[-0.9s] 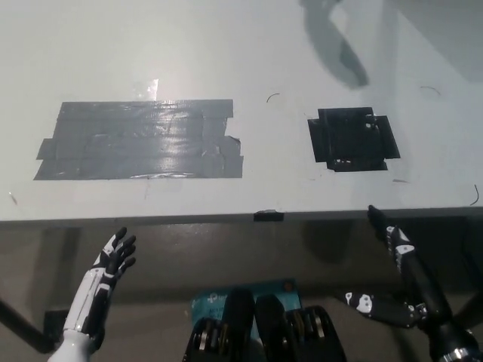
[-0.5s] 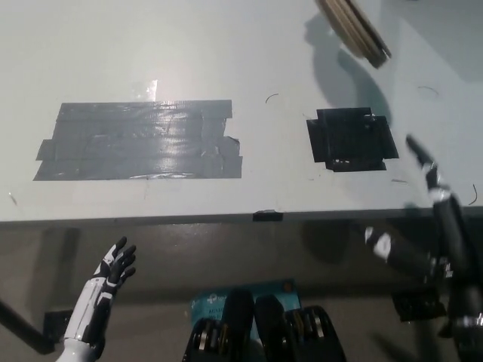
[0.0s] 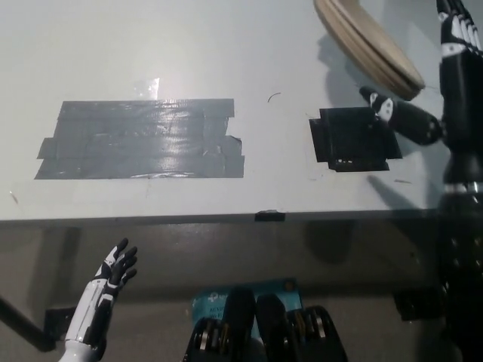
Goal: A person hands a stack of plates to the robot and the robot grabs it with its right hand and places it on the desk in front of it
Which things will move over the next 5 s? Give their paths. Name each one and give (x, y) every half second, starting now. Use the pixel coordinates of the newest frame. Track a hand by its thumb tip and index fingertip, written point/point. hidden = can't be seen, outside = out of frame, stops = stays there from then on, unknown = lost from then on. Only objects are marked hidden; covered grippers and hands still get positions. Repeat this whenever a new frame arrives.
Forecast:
stack of beige plates: (368, 42) (378, 30) (360, 18) (380, 11) (398, 8) (367, 49) (348, 94) (339, 112) (338, 114) (339, 126) (339, 134)
left robot hand: (119, 263)/(126, 240) (118, 261)/(127, 236) (120, 257)/(128, 232) (119, 255)/(128, 230) (121, 247)/(130, 222) (124, 245)/(133, 219) (126, 240)/(135, 212) (127, 237)/(136, 209) (128, 240)/(136, 212) stops
right robot hand: (361, 90)/(440, 0) (356, 69)/(416, 0) (361, 51)/(400, 0) (370, 34)/(404, 11) (373, 10)/(403, 7) (352, 58)/(381, 41) (338, 109)/(358, 91) (328, 138)/(330, 95) (332, 147)/(330, 85) (339, 171)/(340, 98) (338, 189)/(339, 102)

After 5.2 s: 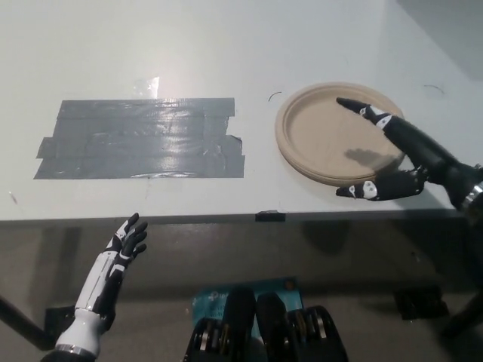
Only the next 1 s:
left robot hand: (129, 242)/(137, 214) (131, 226)/(139, 202) (128, 252)/(140, 228)
right robot hand: (337, 192)/(337, 100) (374, 220)/(374, 102) (339, 291)/(372, 201)

